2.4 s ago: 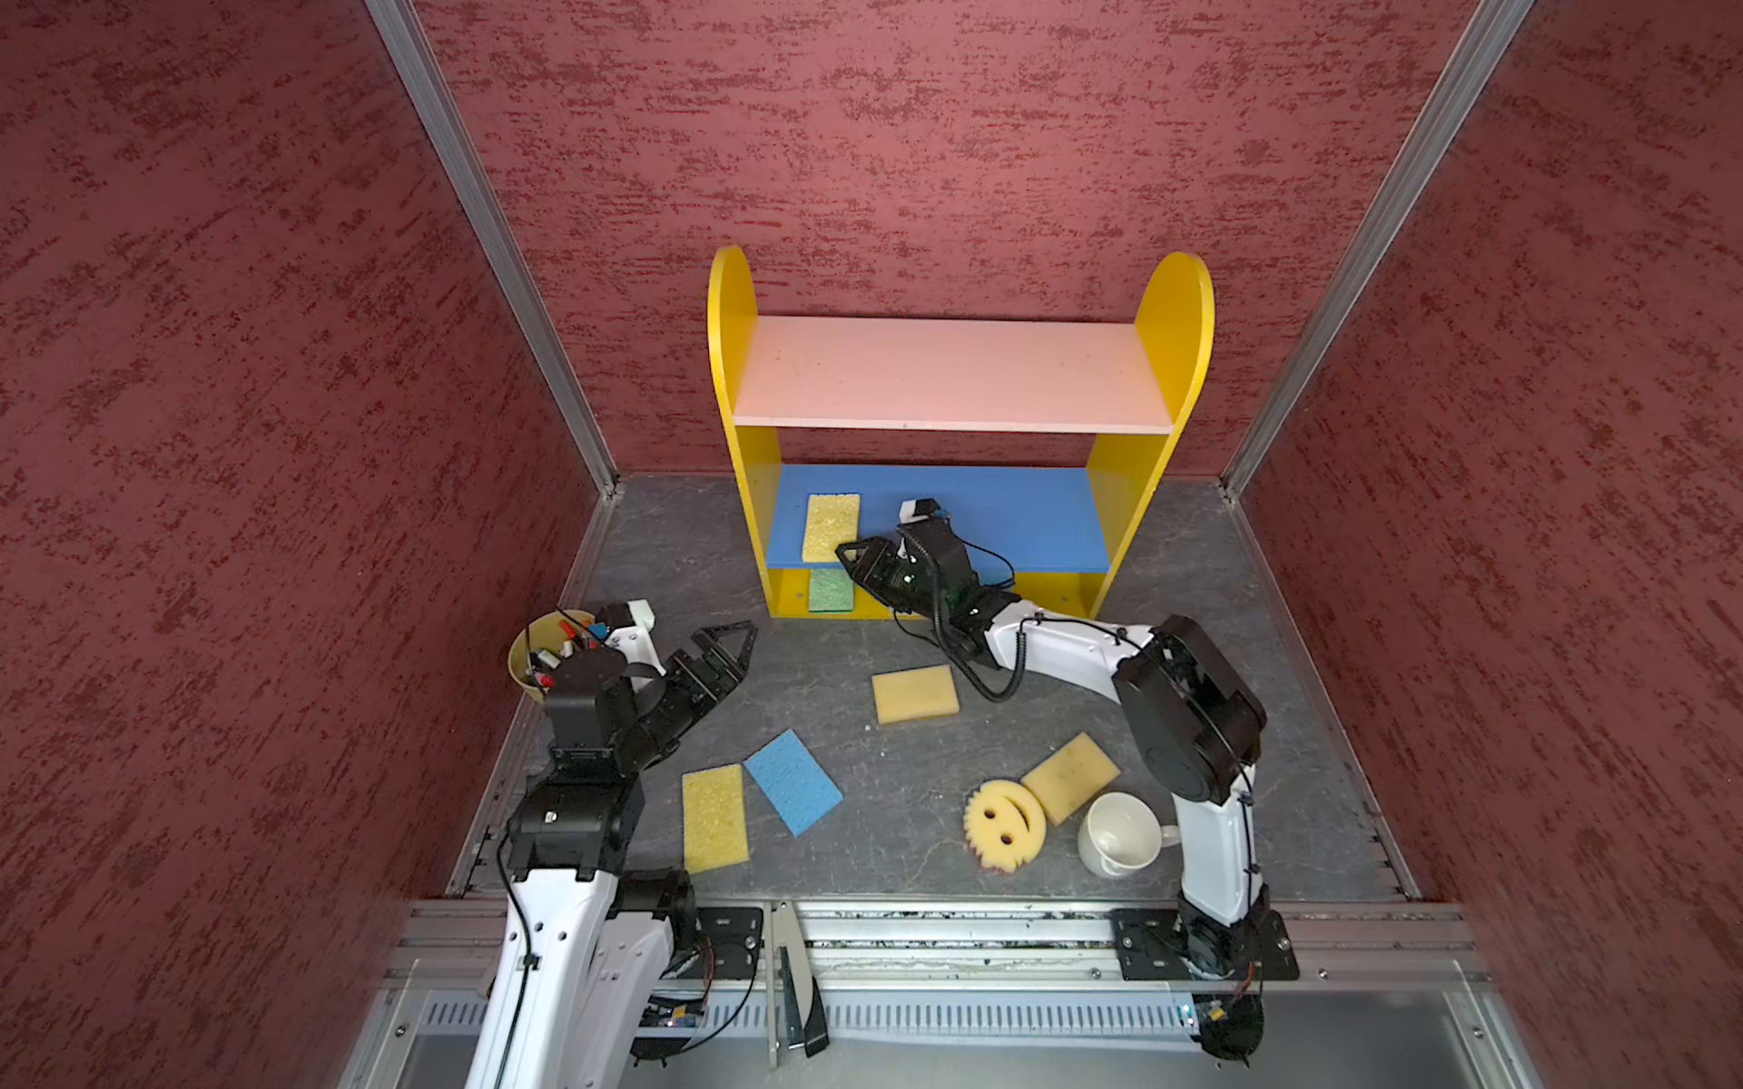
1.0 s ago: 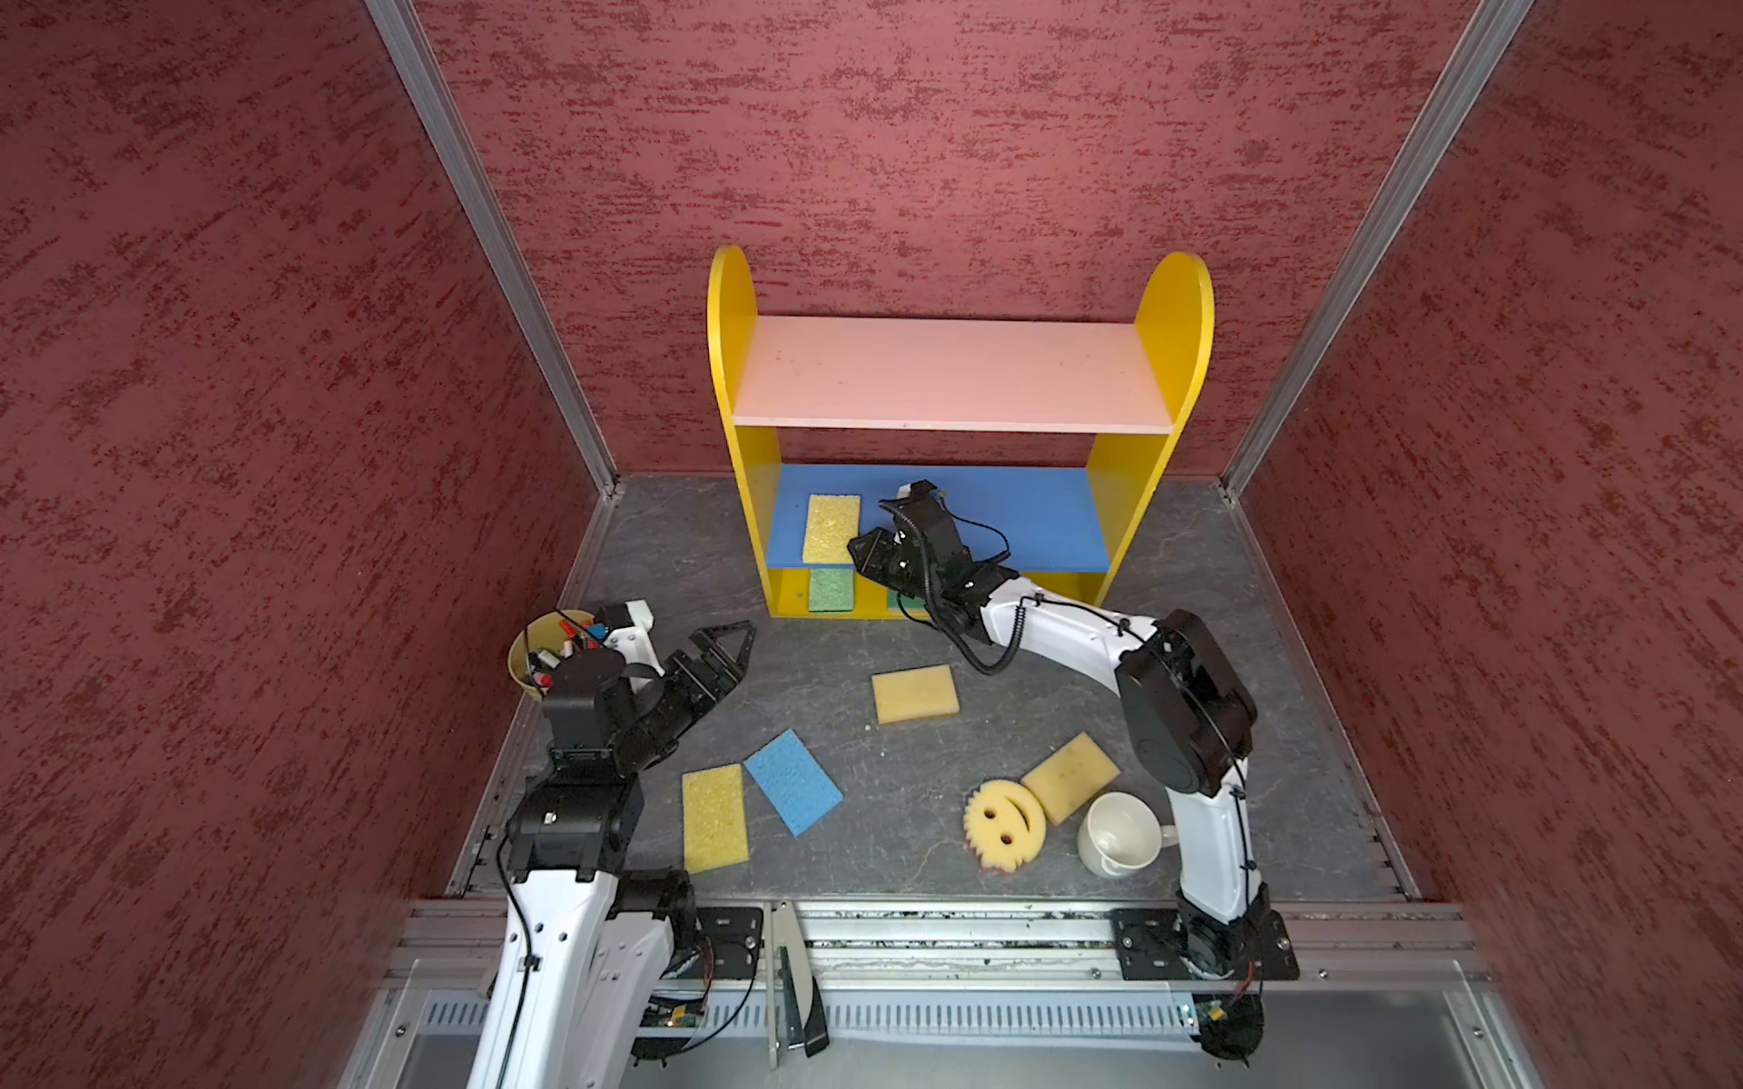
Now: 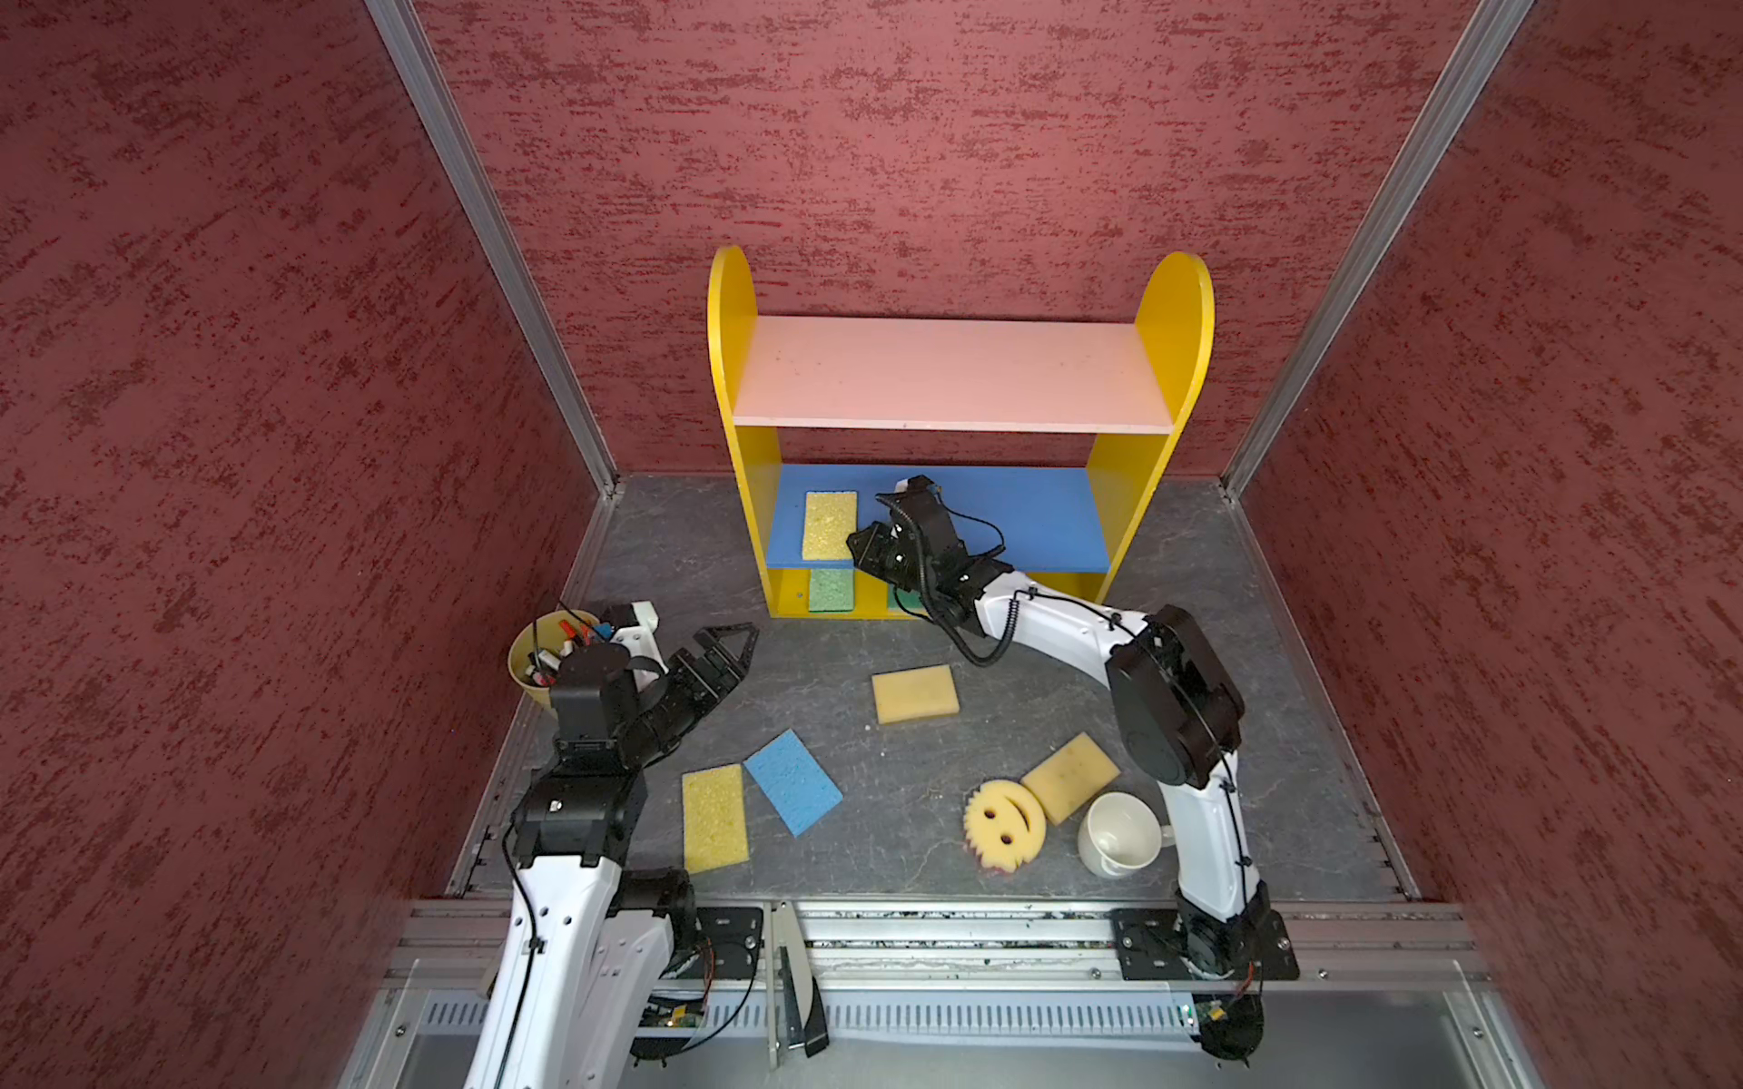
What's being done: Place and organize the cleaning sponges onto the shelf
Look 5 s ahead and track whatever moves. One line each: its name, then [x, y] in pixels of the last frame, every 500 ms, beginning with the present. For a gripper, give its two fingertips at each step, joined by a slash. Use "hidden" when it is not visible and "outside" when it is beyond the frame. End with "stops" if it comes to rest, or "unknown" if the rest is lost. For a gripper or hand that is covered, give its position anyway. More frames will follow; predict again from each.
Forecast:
blue sponge: [793, 781] [793, 781] [793, 781] [793, 781] [793, 781] [793, 781] [801, 770] [840, 711] [848, 689] [845, 678] [839, 675]
robot's left gripper: [719, 668]/[755, 629] [719, 668]/[755, 629] [713, 672]/[750, 632] [715, 695]/[748, 649] [716, 696]/[749, 647] [721, 686]/[753, 637] [725, 684]/[756, 636] [753, 693]/[790, 650] [823, 679]/[850, 660] [843, 653]/[846, 651] [833, 650]/[837, 648]
robot's right gripper: [853, 537]/[861, 541] [853, 537]/[862, 542] [879, 558]/[892, 564] [819, 679]/[846, 665] [819, 753]/[845, 732] [805, 770]/[826, 753] [816, 758]/[816, 758] [869, 691]/[869, 691] [869, 677]/[869, 677] [853, 684]/[866, 682] [843, 694]/[846, 698]

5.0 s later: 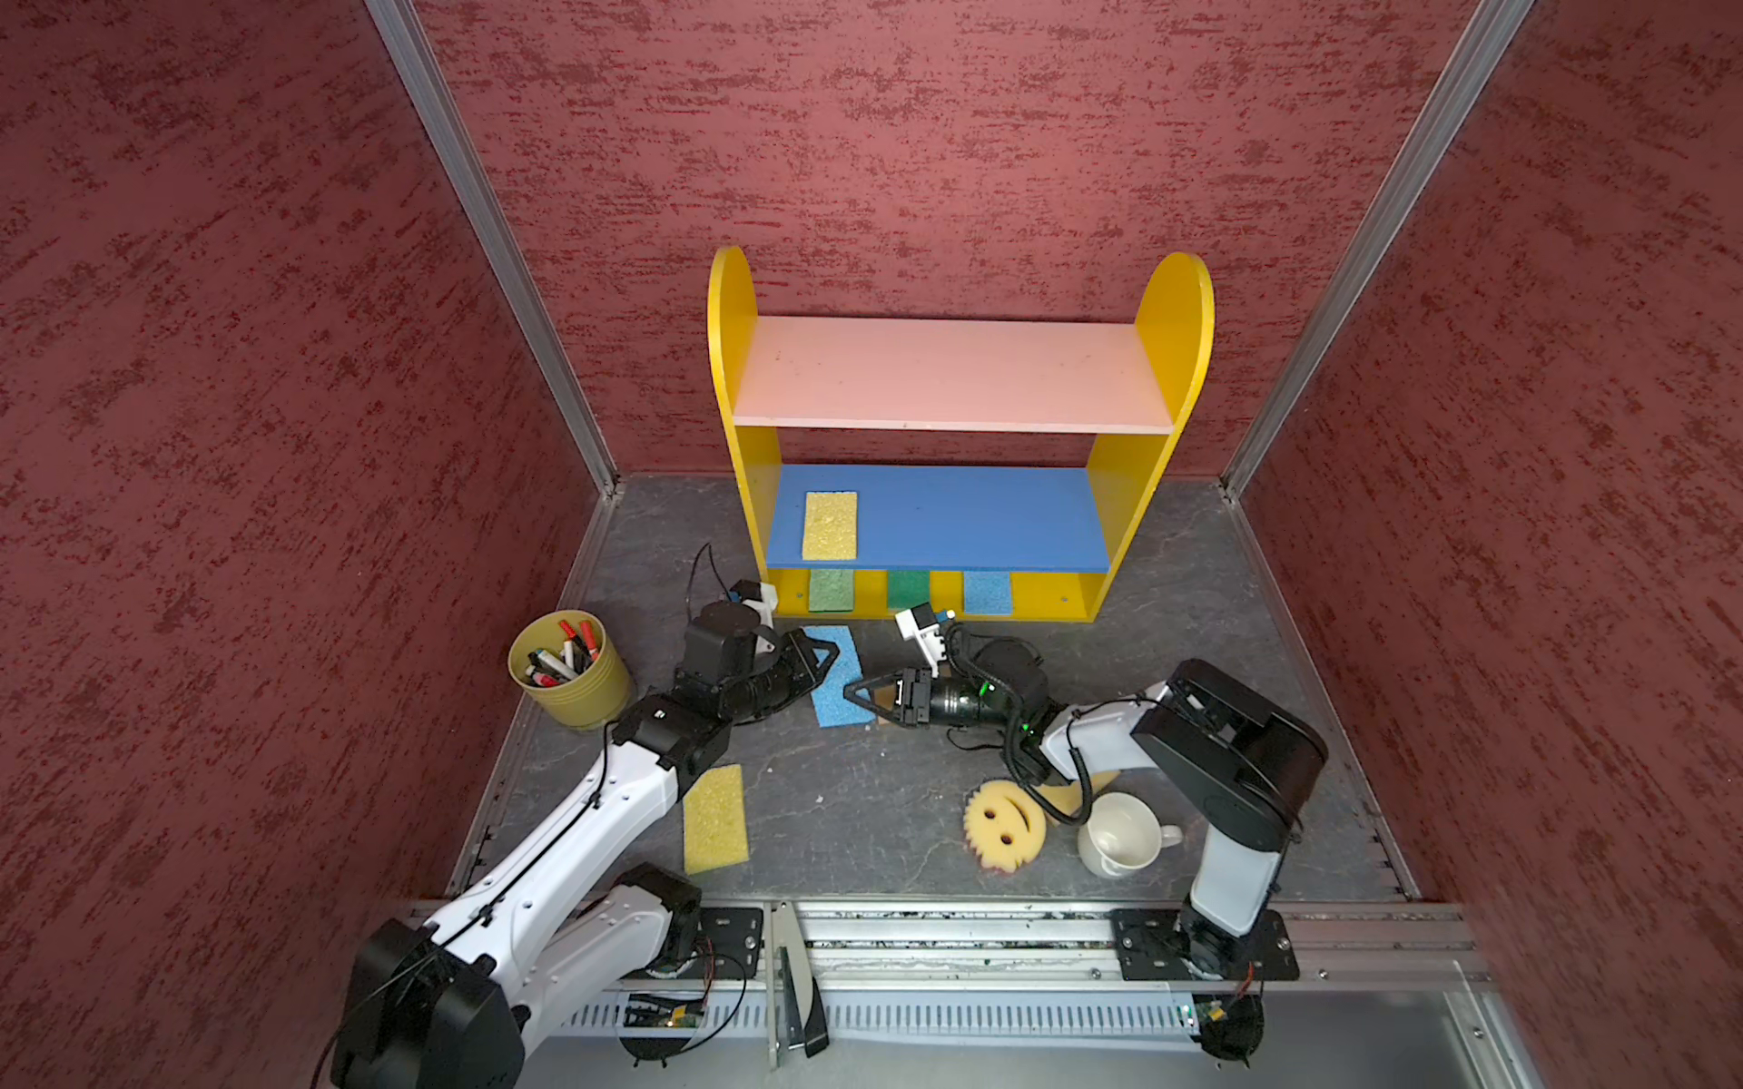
blue sponge: [839, 675] [836, 675] [858, 656] [920, 570] [914, 537] stops
robot's left gripper: [833, 650]/[837, 648] [830, 650]/[834, 647] [783, 643]/[824, 616] [710, 641]/[761, 607] [705, 648]/[756, 611] [715, 653]/[763, 616] stops
robot's right gripper: [843, 694]/[846, 698] [844, 696]/[845, 698] [870, 675]/[871, 675] [935, 594]/[936, 594] [927, 552]/[928, 552] [928, 530]/[928, 530] [924, 531]/[924, 531] [922, 535]/[922, 535] [922, 540]/[923, 540] [926, 535]/[936, 536] [920, 533]/[944, 537]

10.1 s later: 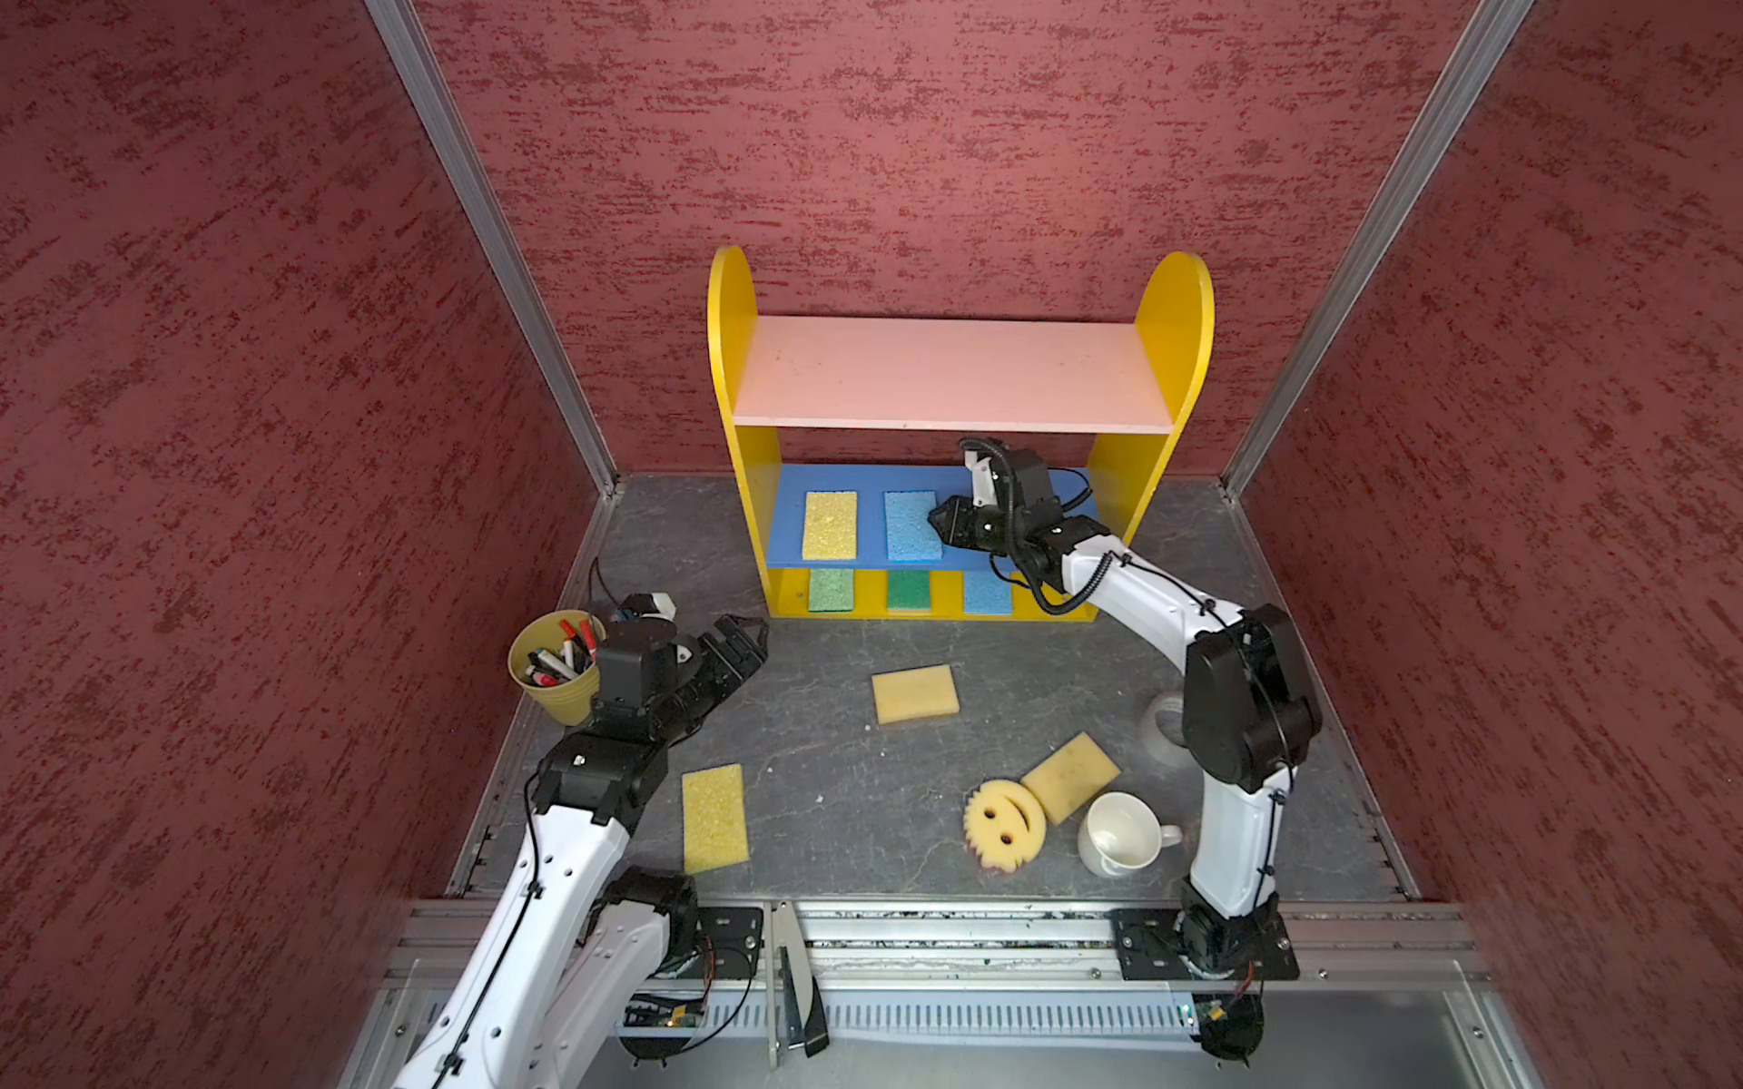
robot's left gripper: [721, 666]/[765, 624] [689, 684]/[741, 637] [643, 726]/[695, 668] [618, 736]/[669, 673] [627, 736]/[678, 675] [663, 724]/[711, 670] [671, 715]/[717, 662] [691, 713]/[733, 664] [701, 713]/[741, 666] [717, 719]/[757, 673] [751, 726]/[792, 684]
robot's right gripper: [931, 515]/[946, 517] [926, 538]/[945, 538] [765, 742]/[787, 724] [723, 802]/[748, 778] [748, 797]/[773, 776] [920, 714]/[952, 709] [942, 665]/[973, 664] [944, 652]/[974, 650] [946, 628]/[976, 625] [952, 688]/[984, 686] [932, 697]/[954, 697]

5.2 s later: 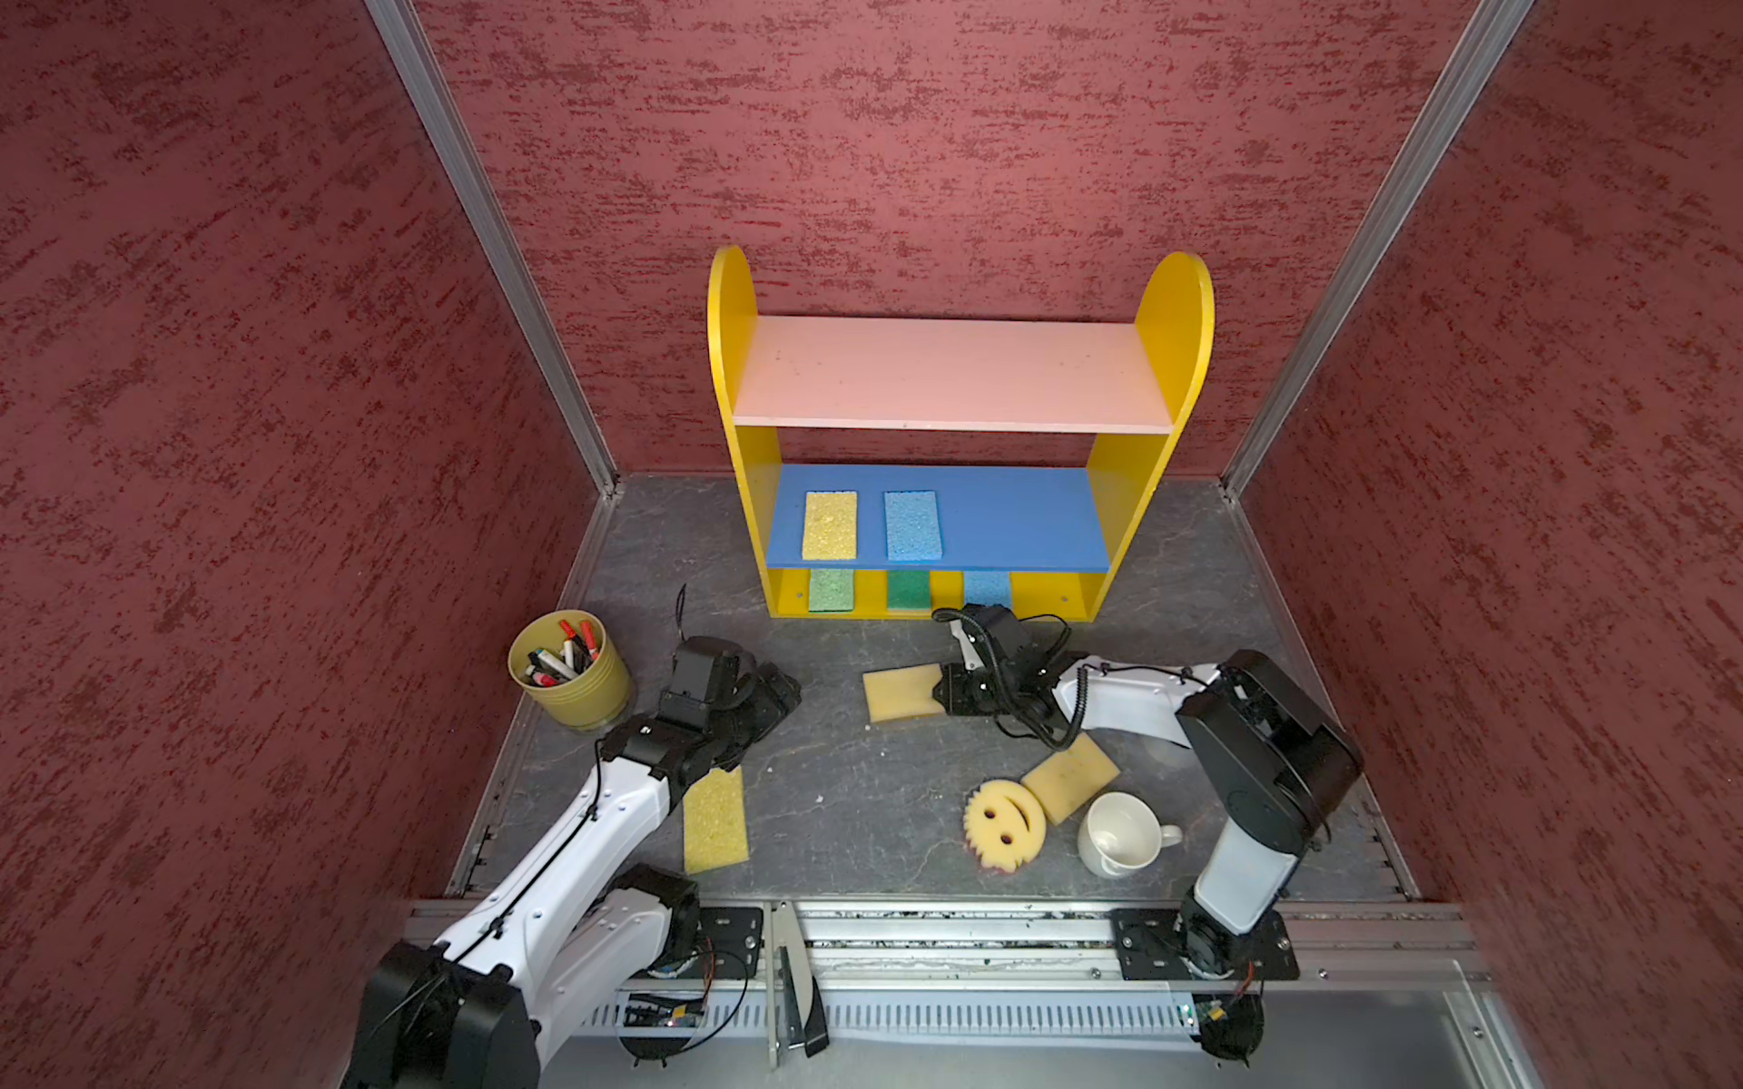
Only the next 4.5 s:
tan and orange sponge: [904, 694] [882, 683] [890, 678] [881, 676] [874, 670] [870, 658] [865, 666] [875, 663] [892, 638] [903, 642]
robot's left gripper: [755, 728]/[798, 687] [775, 713]/[821, 674] [826, 678]/[869, 646] [826, 659]/[869, 626] [865, 651]/[866, 649] [858, 634]/[861, 632] [853, 644]/[856, 642] [861, 660]/[863, 657] [836, 666]/[872, 634] [822, 664]/[856, 633]
robot's right gripper: [934, 694]/[942, 694] [918, 685]/[918, 685] [905, 689]/[905, 689] [898, 687]/[898, 687] [894, 675]/[897, 675] [902, 682]/[932, 659] [862, 721]/[893, 682] [849, 682]/[859, 670] [879, 659]/[883, 656] [916, 631]/[919, 630]

